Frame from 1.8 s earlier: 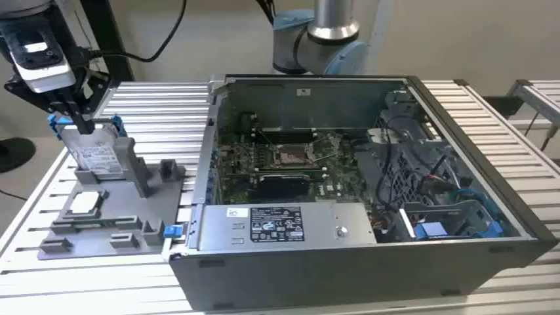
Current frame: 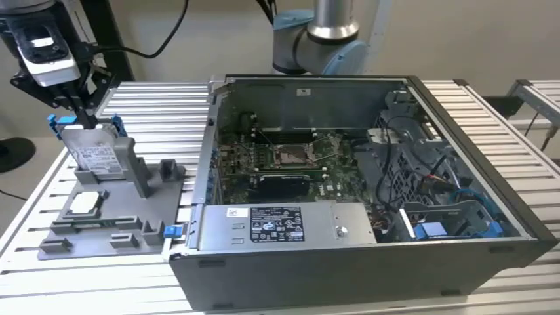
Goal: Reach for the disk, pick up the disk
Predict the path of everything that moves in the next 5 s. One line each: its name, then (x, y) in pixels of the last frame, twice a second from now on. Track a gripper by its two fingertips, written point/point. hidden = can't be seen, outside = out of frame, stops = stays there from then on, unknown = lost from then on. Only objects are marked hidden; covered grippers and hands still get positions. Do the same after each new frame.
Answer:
gripper: (94, 126)/(94, 126) (98, 117)/(98, 117) (94, 110)/(94, 110) (82, 109)/(82, 109) (68, 109)/(68, 109) (62, 109)/(62, 109) stops

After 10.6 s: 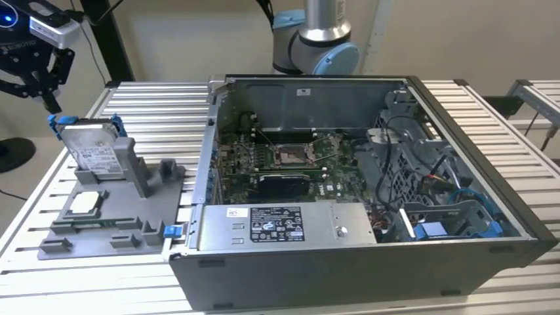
gripper: (56, 110)/(56, 110) (56, 111)/(56, 111) (56, 111)/(56, 111) (56, 111)/(56, 111) (55, 111)/(55, 111) (55, 111)/(55, 111) (55, 111)/(55, 111) (56, 111)/(56, 111) (58, 112)/(58, 112) (60, 111)/(60, 111) (71, 91)/(40, 121)

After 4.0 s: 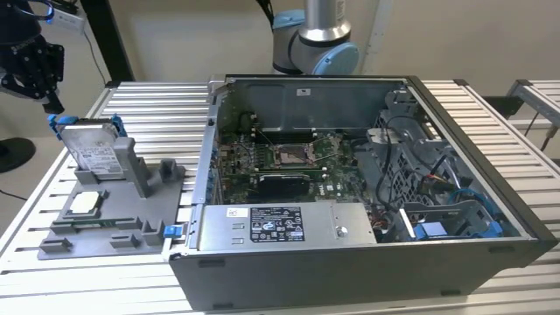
gripper: (58, 112)/(58, 112) (60, 111)/(60, 111) (71, 91)/(40, 121) (72, 91)/(41, 122) (73, 91)/(43, 122) (73, 91)/(43, 122) (74, 91)/(44, 121) (78, 93)/(49, 123) (80, 96)/(53, 126) (81, 100)/(57, 131) (82, 104)/(61, 135)

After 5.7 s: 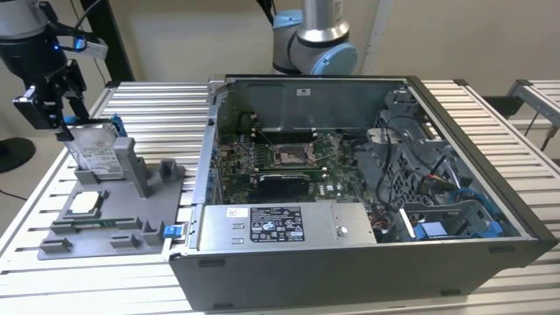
gripper: (84, 110)/(65, 140) (86, 114)/(69, 144) (87, 117)/(71, 148) (89, 121)/(73, 151) (91, 124)/(76, 155) (92, 127)/(77, 157) (91, 132)/(80, 154) (88, 146)/(88, 146) stops

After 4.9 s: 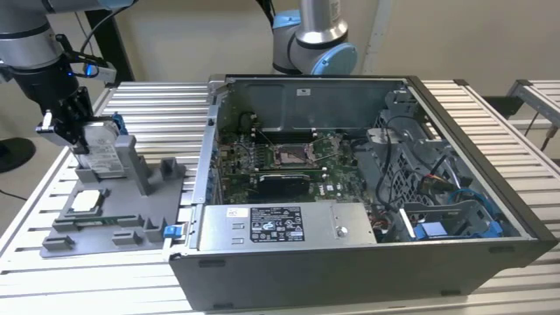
hard disk in blue caddy: (97, 146) (97, 146) (97, 146) (97, 145) (96, 144) (95, 141) (94, 138) (93, 135) (93, 132) (92, 129) (91, 126)
gripper: (88, 146)/(88, 146) (88, 146)/(88, 146) (88, 146)/(88, 146) (88, 146)/(88, 146) (87, 143)/(87, 143) (85, 140)/(85, 140) (83, 137)/(83, 137) (81, 134)/(81, 134) (80, 132)/(80, 132) (78, 129)/(78, 129) (76, 126)/(76, 126)

